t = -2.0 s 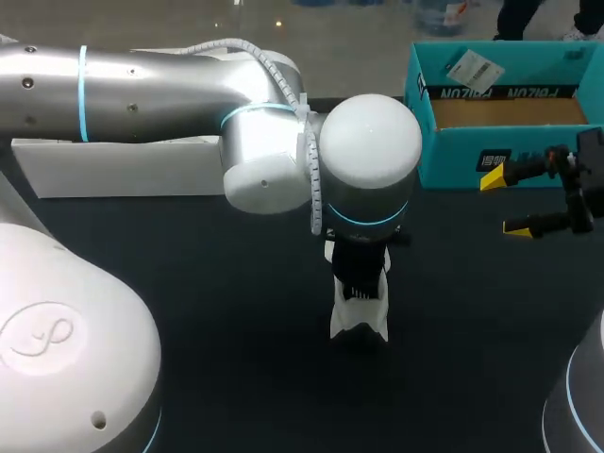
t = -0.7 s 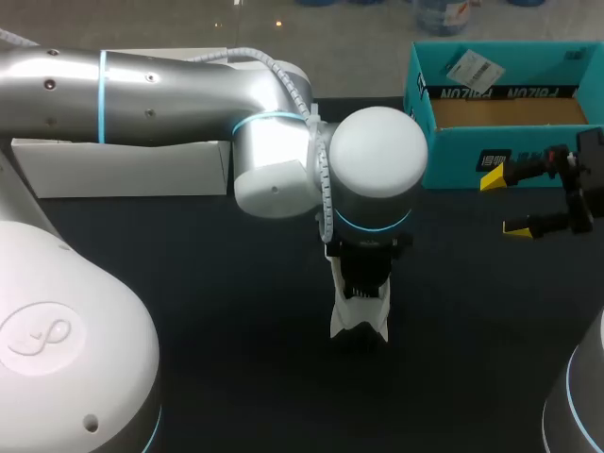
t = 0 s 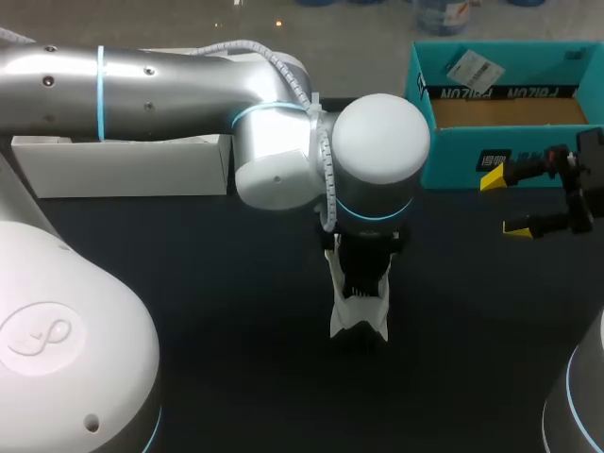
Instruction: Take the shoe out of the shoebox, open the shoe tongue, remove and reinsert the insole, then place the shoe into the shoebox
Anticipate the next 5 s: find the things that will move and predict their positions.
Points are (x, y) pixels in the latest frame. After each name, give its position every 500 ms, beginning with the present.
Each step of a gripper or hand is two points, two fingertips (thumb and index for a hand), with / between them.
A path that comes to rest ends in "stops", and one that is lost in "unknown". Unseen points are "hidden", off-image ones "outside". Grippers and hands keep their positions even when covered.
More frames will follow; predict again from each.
hand on the left: outside outside outside outside outside outside outside outside (262, 17)/(255, 28) (275, 19)/(268, 30) (286, 19)/(279, 30)
hand on the right: outside outside outside outside outside (569, 21)/(579, 32) (511, 19)/(519, 30) (452, 17)/(459, 27) (407, 16)/(413, 27) (415, 22)/(422, 32) (419, 19)/(428, 32)
robot's left gripper: (385, 251)/(336, 249) (385, 254)/(336, 252) (385, 247)/(336, 246) (385, 246)/(335, 243) (384, 223)/(337, 221) (360, 197)/(340, 197) (344, 189)/(343, 189) (343, 215)/(342, 215) (349, 231)/(348, 231) (360, 231)/(359, 231) (360, 226)/(360, 226)

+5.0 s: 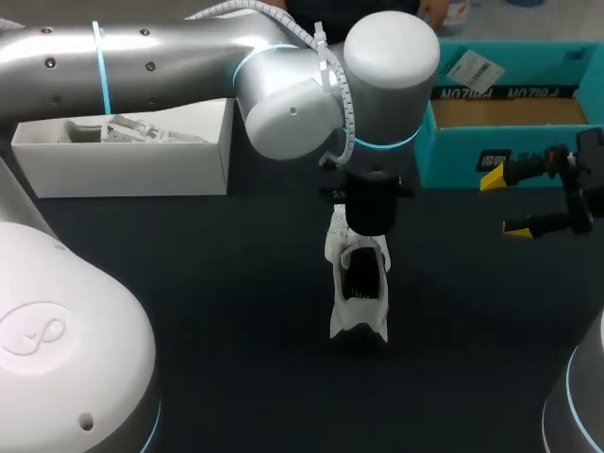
hand on the left: (286, 19)/(279, 30) (281, 26)/(274, 37) outside outside outside outside (280, 36)/(275, 47) (281, 37)/(275, 48) (281, 37)/(275, 48) outside outside
hand on the right: (419, 19)/(428, 32) (414, 26)/(415, 37) (410, 27)/(415, 37) outside outside outside (407, 26)/(410, 39) (407, 27)/(410, 39) (407, 28)/(410, 39) outside outside
robot's left gripper: (360, 226)/(360, 226) (366, 249)/(366, 249) (362, 236)/(361, 236) (368, 227)/(367, 227) (360, 240)/(359, 240) (359, 241)/(358, 241) (353, 249)/(352, 249) (354, 235)/(354, 235) (361, 252)/(360, 252) (359, 253)/(358, 253) (359, 242)/(358, 242)

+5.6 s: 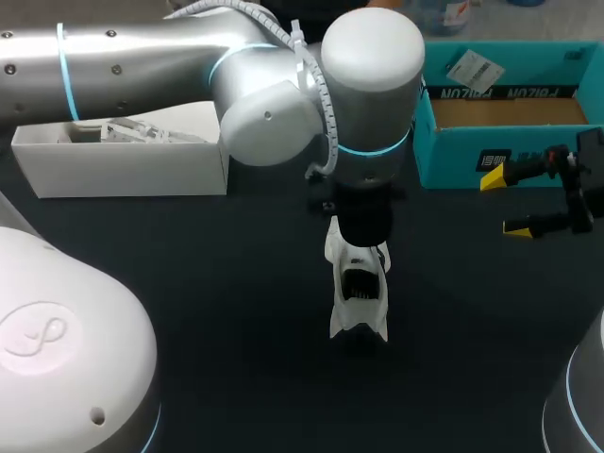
white sneaker with black trim: (359, 277) (359, 277) (359, 277) (359, 277) (359, 277) (359, 277) (359, 269) (359, 259) (360, 249) (367, 205) (368, 167)
robot's left gripper: (355, 232)/(354, 233) (340, 242)/(339, 243) (347, 248)/(347, 249) (350, 259)/(350, 274) (353, 273)/(356, 316) (365, 294)/(368, 337) (363, 304)/(365, 347) (361, 320)/(362, 335) (361, 311)/(361, 319) (368, 257)/(367, 264) (366, 215)/(365, 223)

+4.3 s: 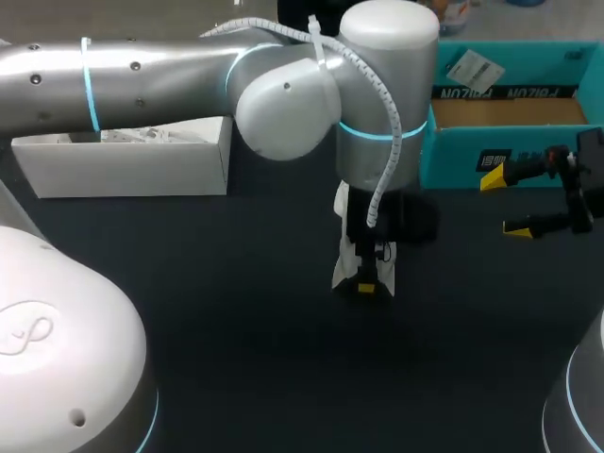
white sneaker with black trim: (365, 226) (370, 172) (364, 160) (329, 116) (266, 73) (199, 45) (146, 24) (113, 9) (94, 4) (90, 3) (94, 6)
hand on the right: (427, 16)/(432, 27) (424, 19)/(426, 31) (419, 21)/(421, 33) (420, 22)/(422, 35) (421, 23)/(423, 35) (421, 17)/(424, 31) (412, 13)/(416, 27) (370, 3)/(374, 17) outside outside outside
robot's left gripper: (366, 283)/(366, 290) (369, 225)/(369, 232) (363, 216)/(362, 223) (320, 166)/(319, 173) (253, 117)/(251, 123) (187, 87)/(185, 92) (135, 61)/(134, 65) (100, 44)/(98, 48) (78, 36)/(76, 40) (74, 35)/(72, 38) (63, 38)/(59, 41)

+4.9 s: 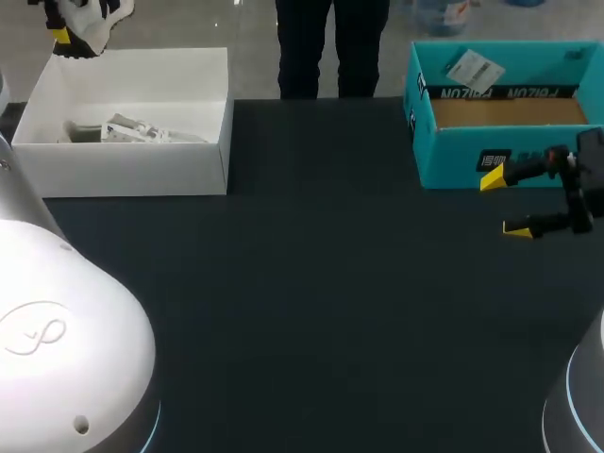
white sneaker with black trim: (92, 6) (100, 8) (109, 22) (117, 35) (120, 33) (126, 49) (134, 76) (139, 92) (142, 100) (145, 109) (145, 110)
robot's left gripper: (68, 38)/(65, 42) (47, 29)/(40, 31) (44, 28)/(35, 29) (43, 29)/(35, 27) (45, 32)/(37, 31) (53, 47)/(45, 46) (64, 75)/(57, 74) (80, 107)/(73, 106) (86, 123)/(74, 122) (97, 101)/(58, 100) (88, 84)/(46, 84)

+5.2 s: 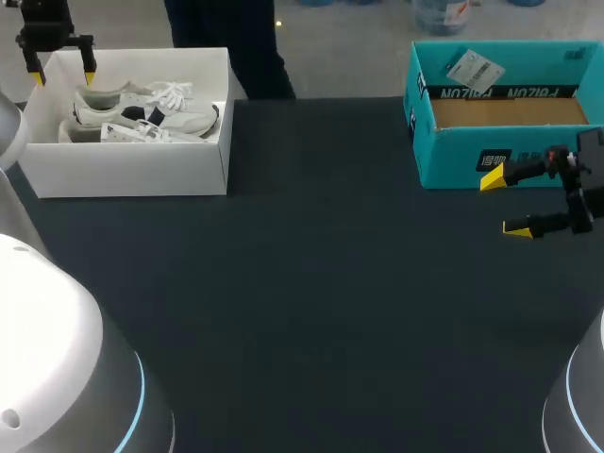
white sneaker with black trim: (131, 144) (131, 144) (131, 144) (131, 144) (131, 144) (131, 144) (132, 142) (133, 138) (135, 135) (126, 117) (115, 95)
hand on the right: outside (212, 11)/(223, 23) (157, 4)/(165, 17) (142, 2)/(144, 11) (149, 2)/(150, 8) (156, 2)/(157, 10) stops
robot's left gripper: (88, 84)/(46, 84) (73, 90)/(31, 91) (63, 92)/(20, 94) (63, 120)/(36, 120) (72, 122)/(39, 122) (82, 133)/(48, 132) (85, 141)/(53, 141) (79, 143)/(60, 143) (73, 144)/(66, 143) (64, 135)/(59, 134) (46, 105)/(41, 104)

